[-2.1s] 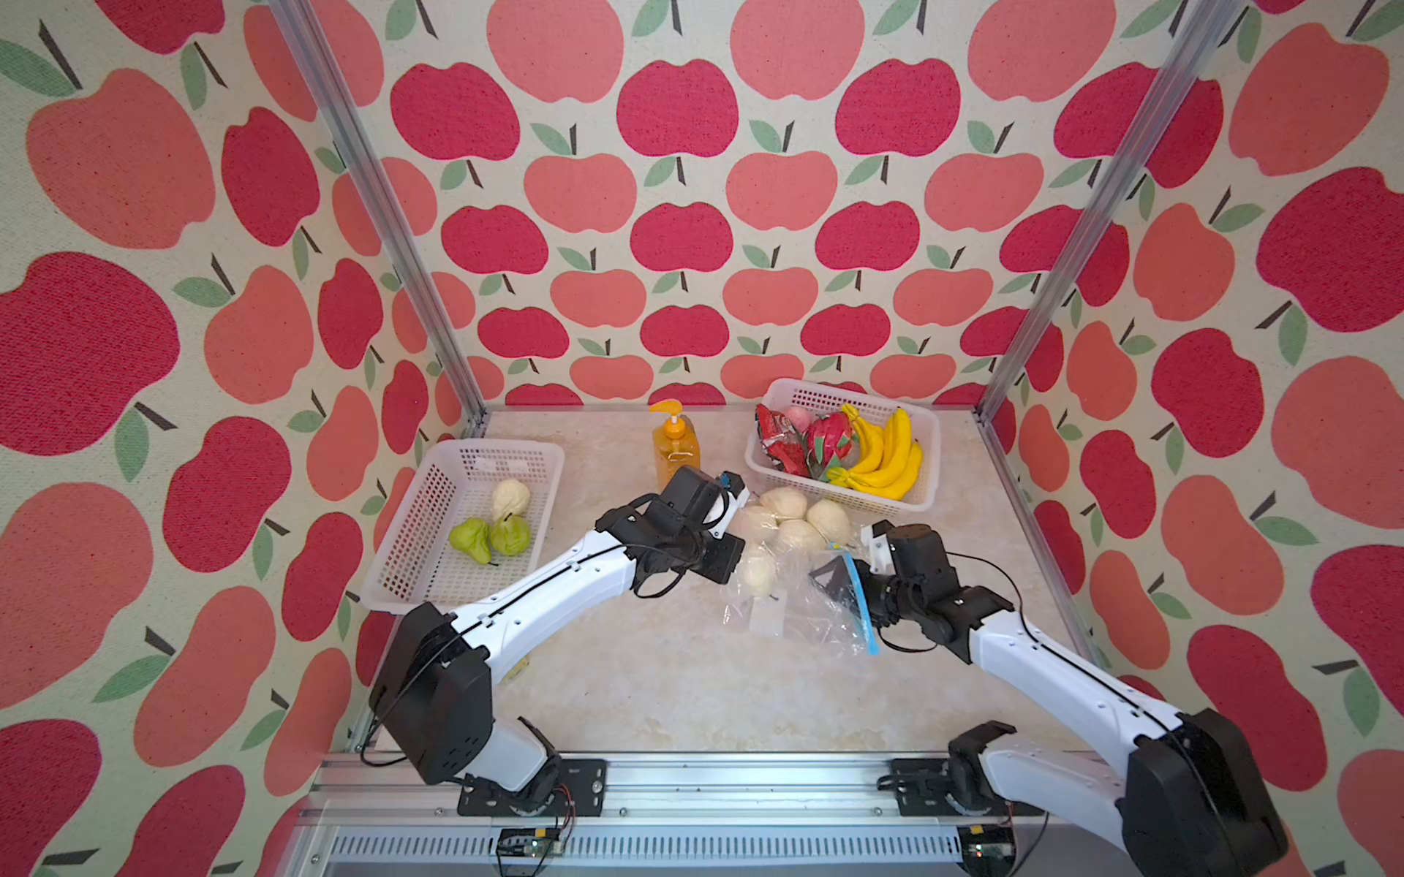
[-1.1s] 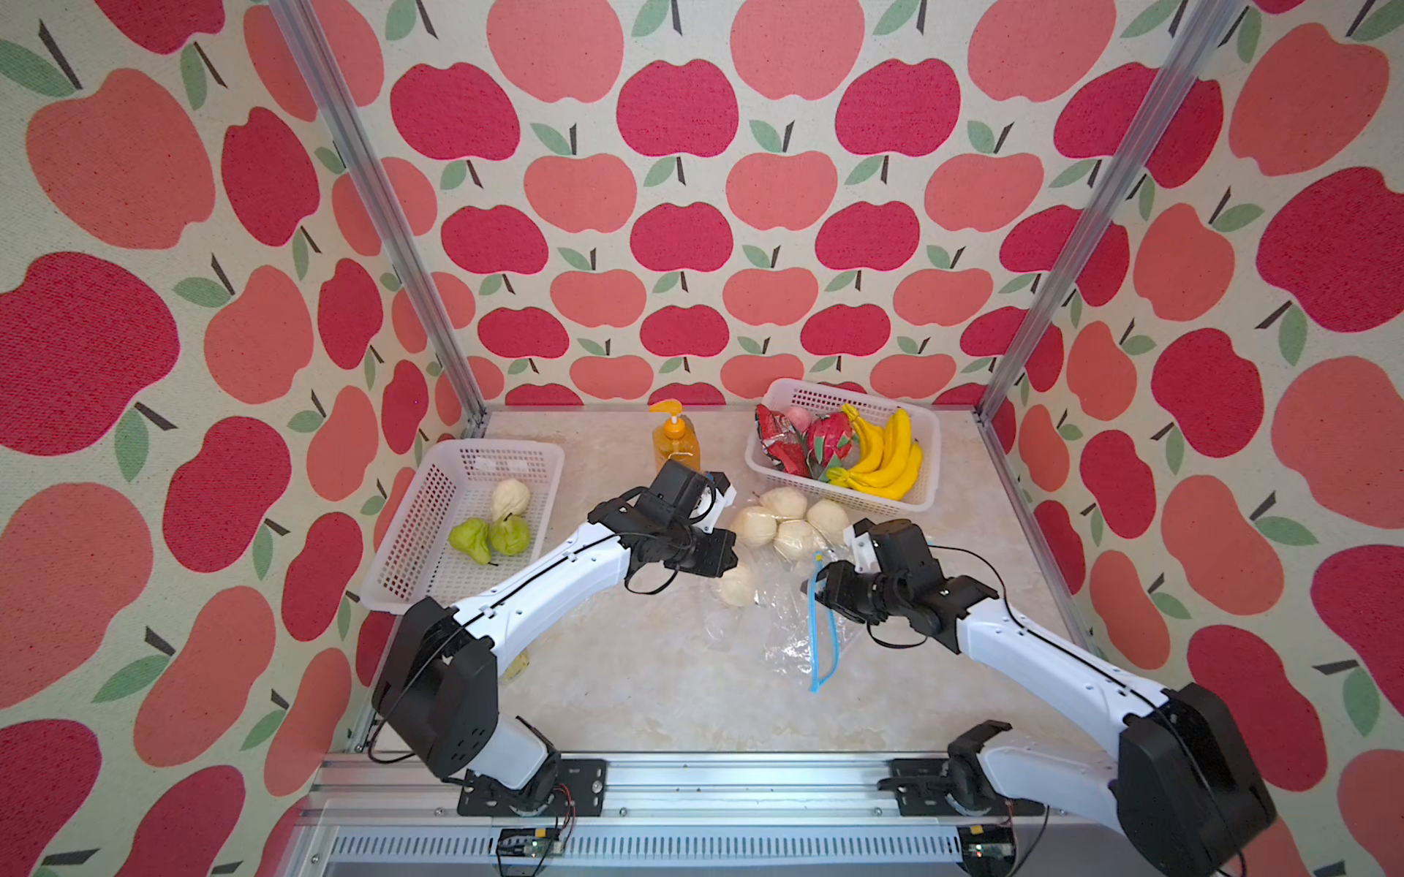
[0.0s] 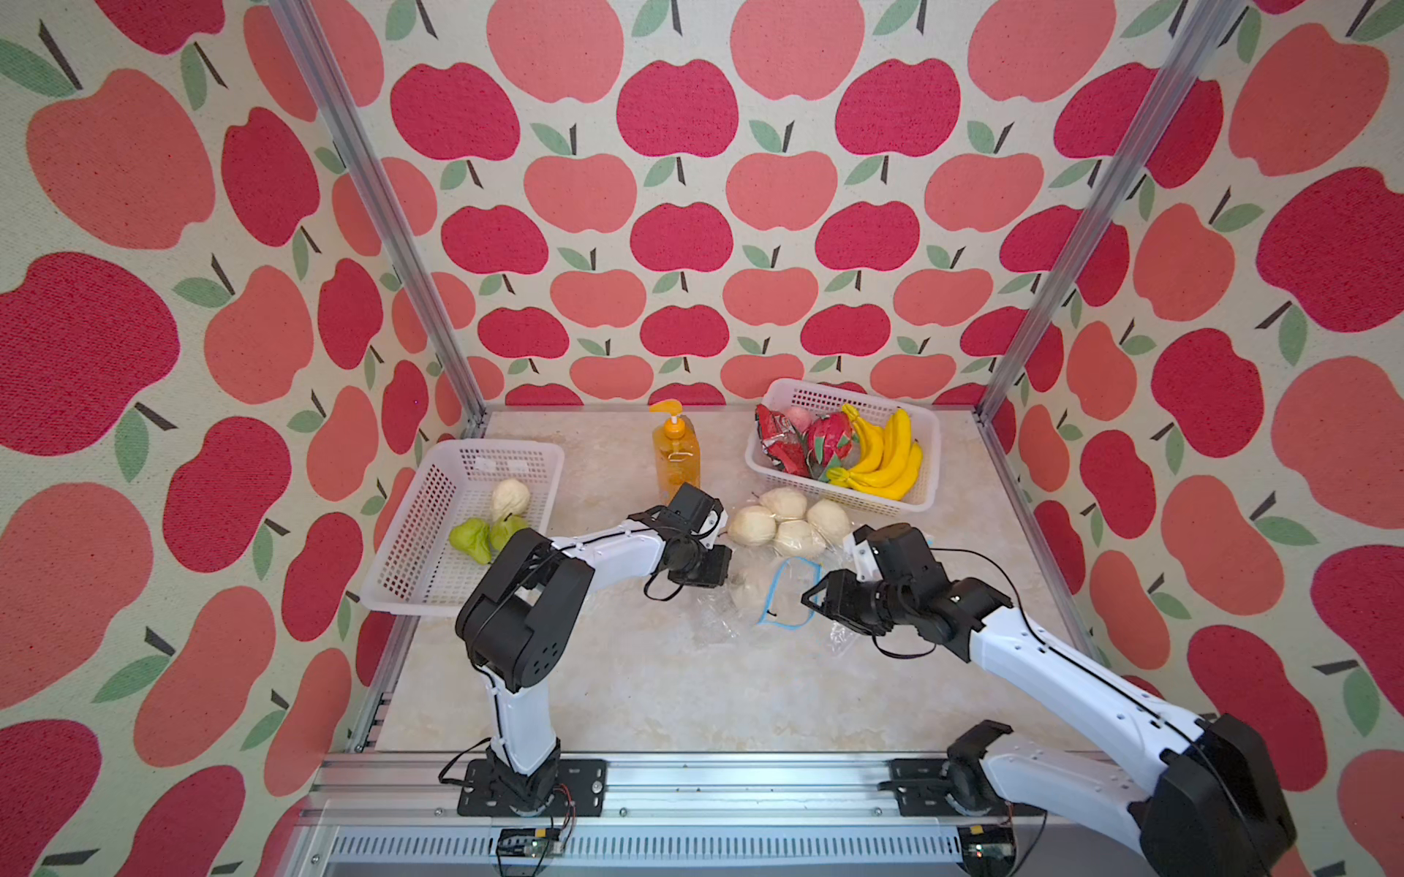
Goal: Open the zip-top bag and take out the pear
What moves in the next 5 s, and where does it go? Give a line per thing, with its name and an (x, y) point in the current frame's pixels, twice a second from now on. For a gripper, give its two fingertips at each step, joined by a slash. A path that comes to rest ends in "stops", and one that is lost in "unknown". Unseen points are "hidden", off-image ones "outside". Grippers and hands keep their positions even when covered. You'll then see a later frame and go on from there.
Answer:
cream pear: (741, 594) (741, 594) (741, 595) (740, 595) (751, 584) (795, 567) (849, 538) (840, 506) (800, 493) (776, 488) (768, 487)
robot's left gripper: (725, 578)/(726, 578) (724, 580)/(726, 580) (723, 580)/(725, 580) (723, 585)/(724, 585) (724, 584)/(726, 584) (716, 576)/(717, 576) (710, 573)/(712, 573) (692, 504)/(724, 506) (725, 491)/(750, 483) (738, 483)/(761, 474) (743, 484)/(760, 473)
robot's right gripper: (802, 596)/(821, 606) (815, 585)/(824, 589) (771, 585)/(793, 590) (737, 602)/(777, 603) (739, 593)/(769, 593) (782, 577)/(812, 580) (844, 556)/(873, 566) (834, 512)/(858, 517) (793, 502)/(807, 504) (771, 499)/(781, 499) (763, 497)/(773, 496)

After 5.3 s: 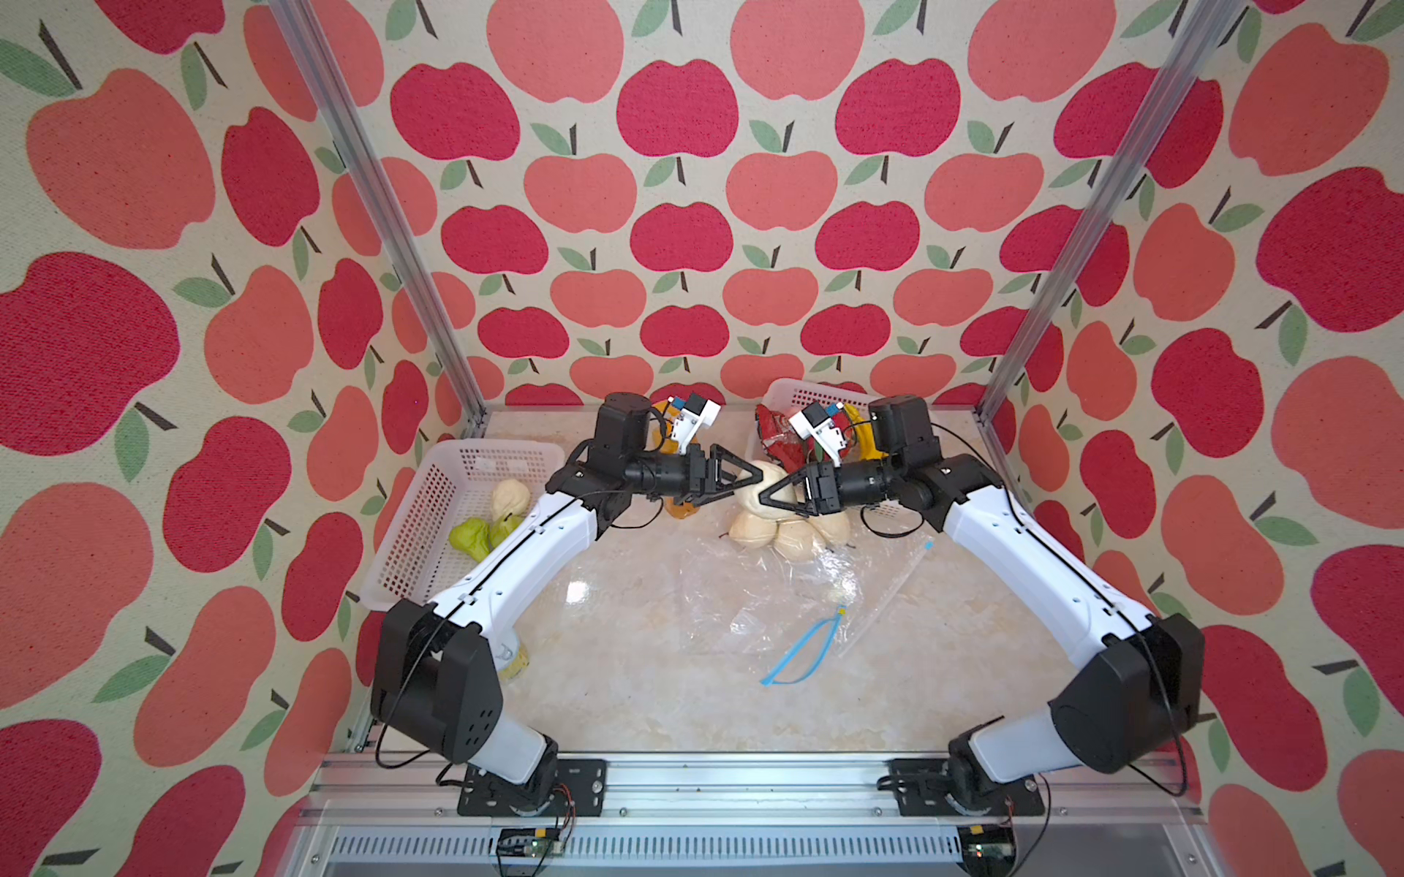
clear bag with blue zip strip: (759, 610) (759, 610) (759, 610) (759, 610) (759, 610) (759, 610) (759, 610) (759, 610) (755, 612) (704, 595) (638, 570)
cream pear: (763, 487) hidden hidden hidden (469, 480) hidden hidden (467, 520) stops
robot's left gripper: (746, 485)/(761, 476) (712, 469)/(724, 459) (540, 447)/(561, 434) (459, 462)/(485, 452) (442, 476)/(473, 466) (450, 464)/(503, 448) (612, 513)/(654, 509) (671, 543)/(706, 547) (691, 564)/(707, 566) (616, 528)/(617, 528) (567, 515)/(577, 514)
robot's right gripper: (763, 496)/(772, 496) (766, 491)/(781, 490) (795, 501)/(819, 504) (806, 524)/(834, 528) (809, 531)/(838, 535) (815, 527)/(847, 533) (831, 522)/(863, 533) (836, 538)/(861, 548) (839, 549)/(863, 560) (879, 559)/(894, 569) (900, 564)/(930, 591)

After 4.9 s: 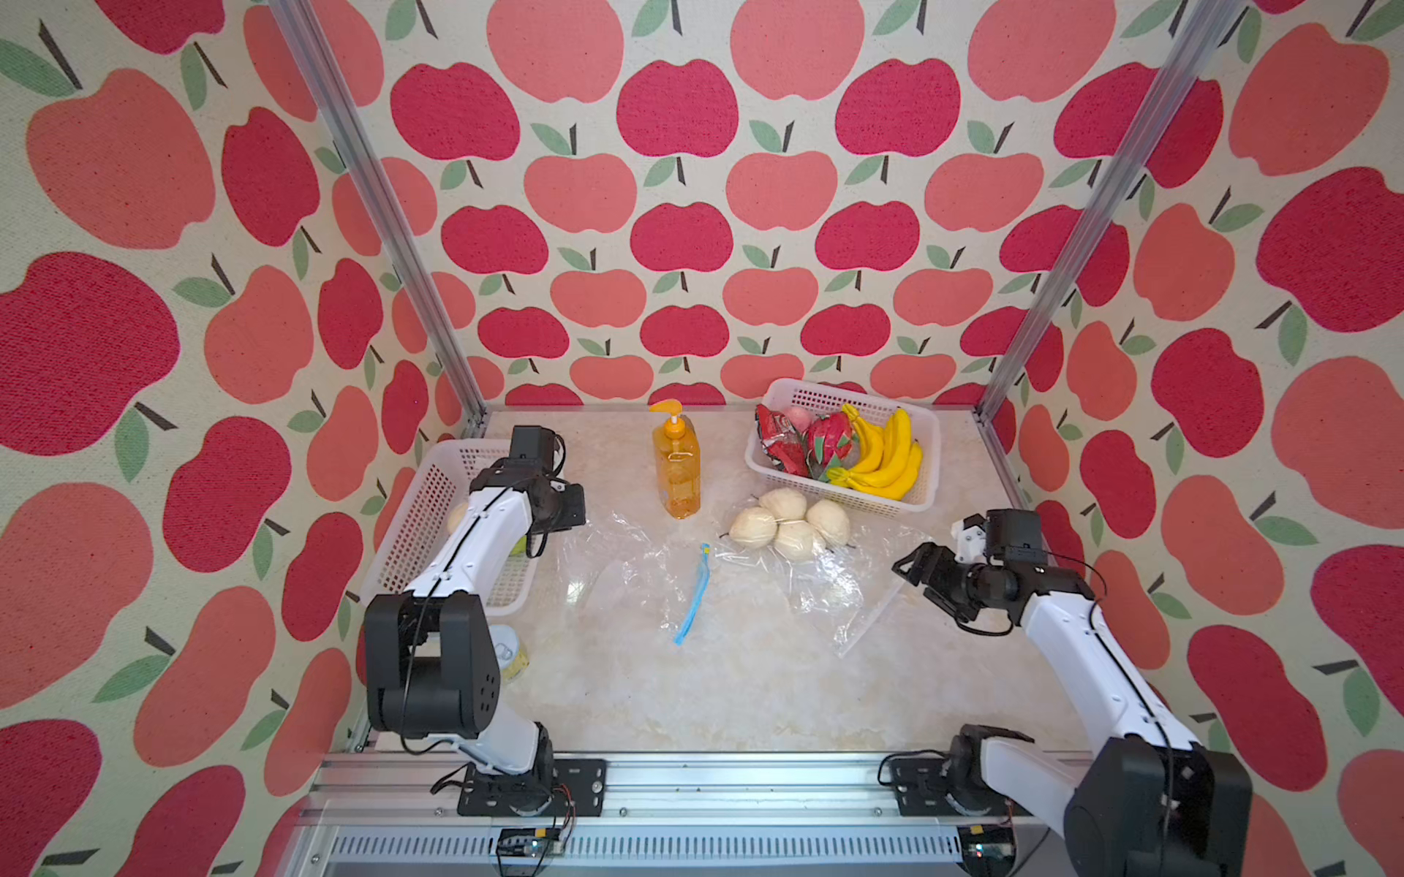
clear bag with pale slider zip: (816, 561) (816, 561) (814, 555) (811, 536) (805, 530) (793, 544) (781, 552) (774, 550) stops
cream pear: (752, 526) (752, 526) (752, 526) (769, 543) (776, 563) (768, 591) (769, 607) stops
cream pear: (783, 506) (783, 506) (783, 506) (790, 513) (784, 528) (757, 554) (740, 576) (737, 587) stops
cream pear: (798, 539) (798, 539) (798, 539) (805, 539) (805, 547) (794, 565) (788, 574) stops
cream pear: (827, 522) (827, 522) (825, 520) (821, 506) (806, 507) (777, 530) (757, 548) stops
robot's left gripper: (568, 517)/(570, 517) (548, 497)/(588, 492) (613, 483)/(653, 490) (667, 442)/(700, 456) (693, 420)/(721, 437) (709, 418)/(730, 448) (730, 434)/(742, 473) (758, 462)/(760, 491) (762, 477)/(762, 478) stops
robot's right gripper: (898, 566)/(927, 592) (895, 556)/(913, 577) (900, 542)/(900, 543) (869, 474)/(869, 474) (845, 444)/(846, 444) (813, 493)/(813, 492) (812, 480)/(812, 479) (808, 482)/(808, 481) (783, 493)/(787, 467) (764, 479)/(768, 463) (763, 472)/(764, 467)

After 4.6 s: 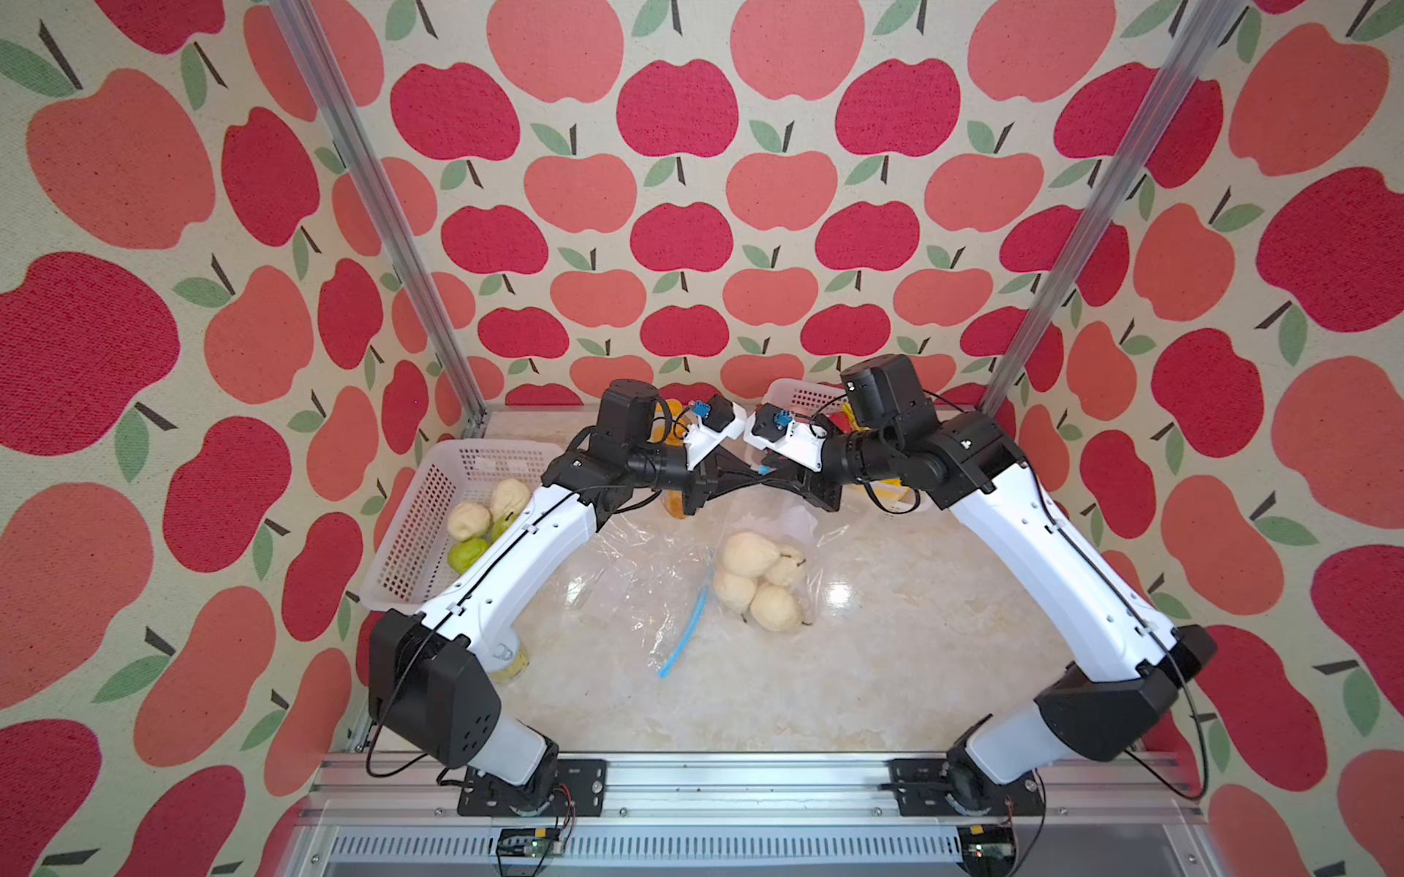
clear bag with pale slider zip: (768, 548) (768, 546) (763, 529) (765, 515) (769, 516) (760, 528) (752, 541) stops
cream pear: (774, 610) (774, 610) (767, 594) (759, 577) (755, 572) (751, 576) (747, 579) stops
cream pear: (735, 588) (735, 588) (727, 573) (721, 558) (717, 552) (712, 556) (706, 560) (704, 562) stops
cream pear: (783, 570) (783, 570) (778, 554) (777, 541) (779, 538) (774, 542) (770, 545) stops
cream pear: (750, 555) (750, 555) (741, 539) (735, 526) (735, 526) (735, 531) (735, 535) stops
robot's left gripper: (761, 476)/(761, 478) (759, 475)/(760, 477) (735, 460)/(736, 461) (687, 430)/(688, 431) (696, 442)/(697, 443) (727, 470)/(728, 471) (732, 505)/(732, 507) (732, 512)/(732, 514) stops
robot's right gripper: (762, 479)/(766, 463) (762, 471)/(764, 467) (782, 467)/(783, 463) (865, 471)/(868, 467) (866, 494)/(881, 473) (837, 490)/(842, 483) (812, 509)/(818, 497) (808, 544)/(813, 524) (810, 540)/(816, 516) (806, 535)/(813, 511) (804, 532)/(812, 505)

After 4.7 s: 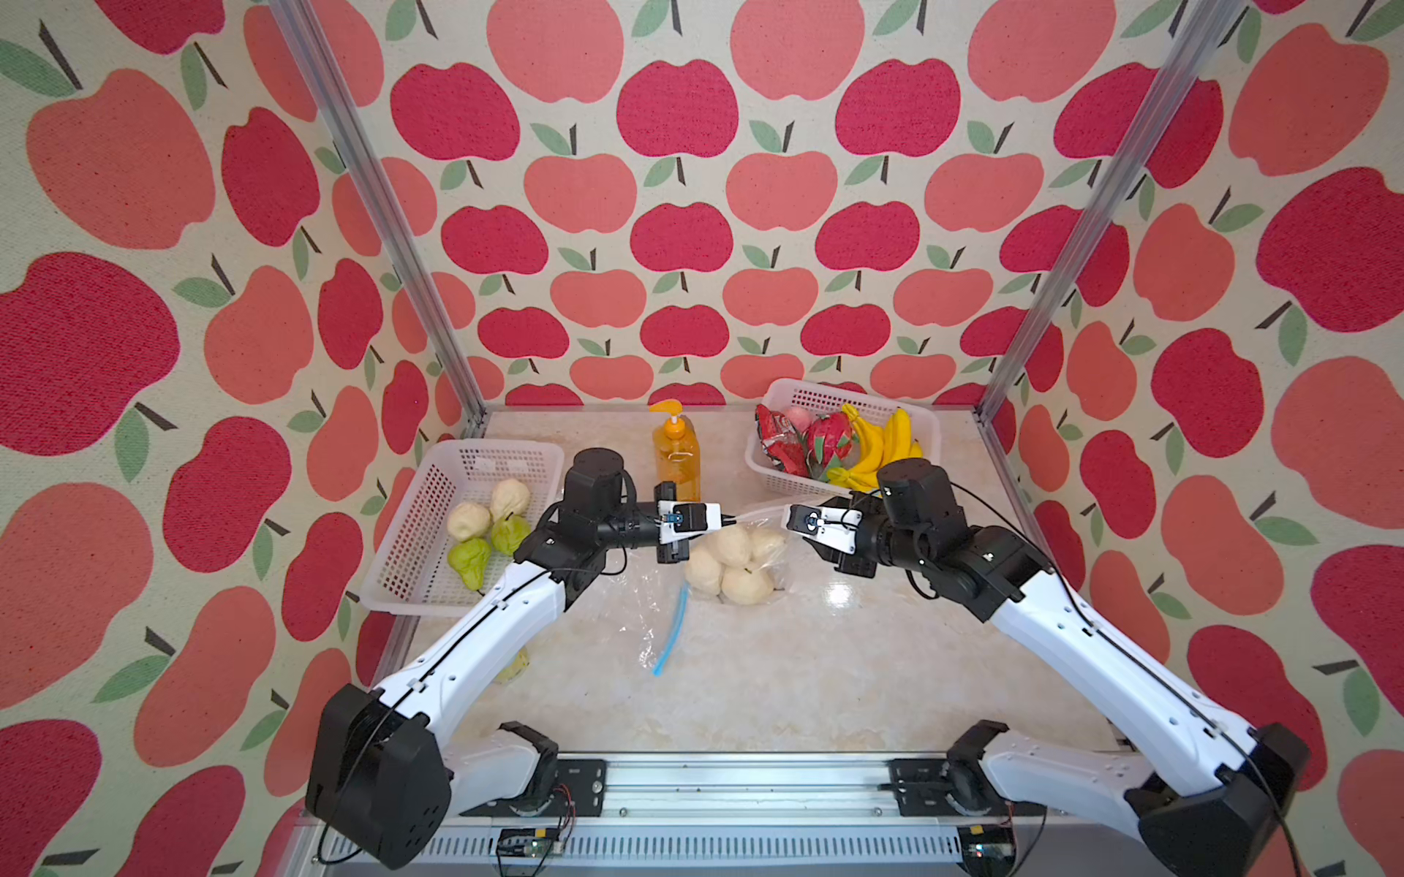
clear bag with pale slider zip: (748, 550) (751, 551) (754, 552) (757, 552) (758, 549) (759, 546) (759, 547) (759, 547) (759, 546) (790, 533) (810, 533)
cream pear: (746, 585) (746, 586) (746, 587) (746, 587) (746, 586) (746, 586) (746, 585) (747, 585) (750, 585) (779, 577) (801, 583)
cream pear: (704, 570) (704, 572) (704, 573) (704, 574) (703, 573) (702, 572) (704, 575) (706, 578) (708, 581) (757, 553) (789, 548)
cream pear: (766, 546) (764, 548) (762, 551) (762, 552) (763, 549) (765, 546) (767, 547) (769, 548) (770, 548) (810, 553) (838, 562)
cream pear: (731, 544) (729, 546) (727, 548) (727, 550) (728, 546) (730, 542) (733, 543) (736, 544) (737, 546) (790, 531) (820, 528)
robot's left gripper: (734, 518)/(734, 520) (738, 527)/(738, 529) (733, 542)/(733, 544) (729, 543)/(729, 545) (733, 537)/(733, 539) (741, 507)/(741, 509) (750, 518)/(751, 520) (754, 521)/(754, 522) (755, 521)/(755, 523) (764, 498)/(773, 526) (667, 446)/(700, 483)
robot's right gripper: (806, 535)/(812, 510) (805, 528)/(813, 499) (829, 543)/(838, 515) (827, 545)/(836, 508) (845, 526)/(867, 491) (839, 549)/(870, 539) (831, 529)/(859, 553) (823, 519)/(839, 539) (823, 511)/(824, 512) (842, 461)/(842, 461) (820, 472)/(820, 472)

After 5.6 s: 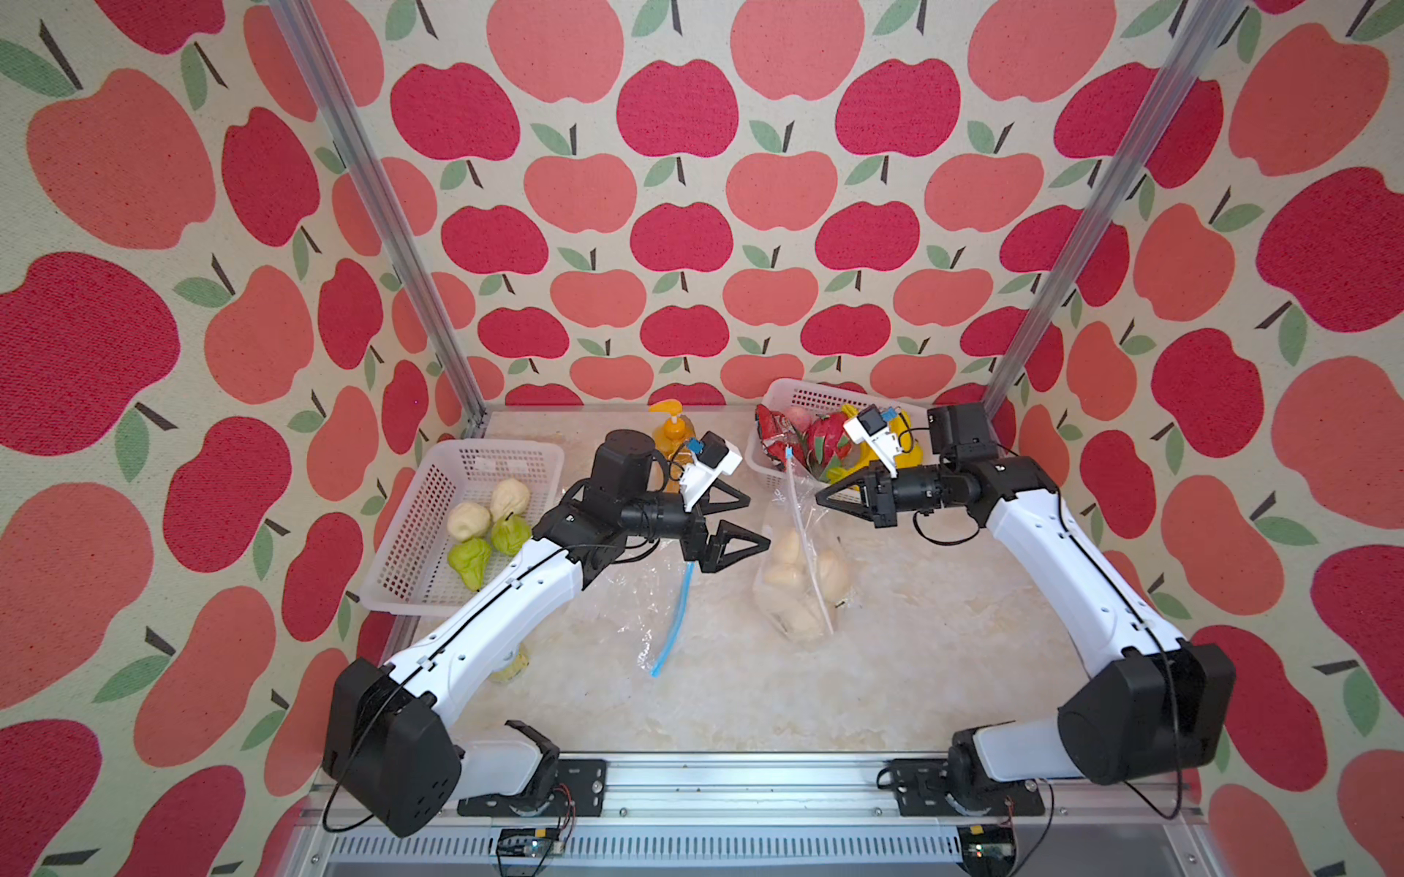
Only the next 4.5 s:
clear bag with pale slider zip: (801, 559) (801, 563) (801, 568) (796, 565) (788, 565) (769, 560) (757, 557) stops
cream pear: (803, 618) (803, 620) (805, 623) (805, 622) (797, 625) (771, 624) (755, 622) (751, 619) (742, 610) (729, 618)
cream pear: (774, 590) (772, 590) (772, 592) (770, 596) (765, 597) (746, 599) (733, 597) (731, 593) (722, 583) (719, 584)
cream pear: (831, 577) (829, 579) (827, 581) (822, 581) (814, 582) (784, 585) (762, 585) (761, 584) (756, 575) (751, 585)
cream pear: (794, 550) (794, 553) (794, 557) (791, 556) (778, 556) (754, 558) (740, 558) (740, 553) stops
robot's left gripper: (750, 503)/(769, 544) (755, 507)/(778, 541) (778, 520)/(788, 552) (784, 537)/(785, 538) (765, 529)/(765, 531) (750, 520)/(751, 522) (763, 514)/(763, 515) (761, 511)/(762, 512) (725, 502)/(726, 503) (748, 507)/(748, 508)

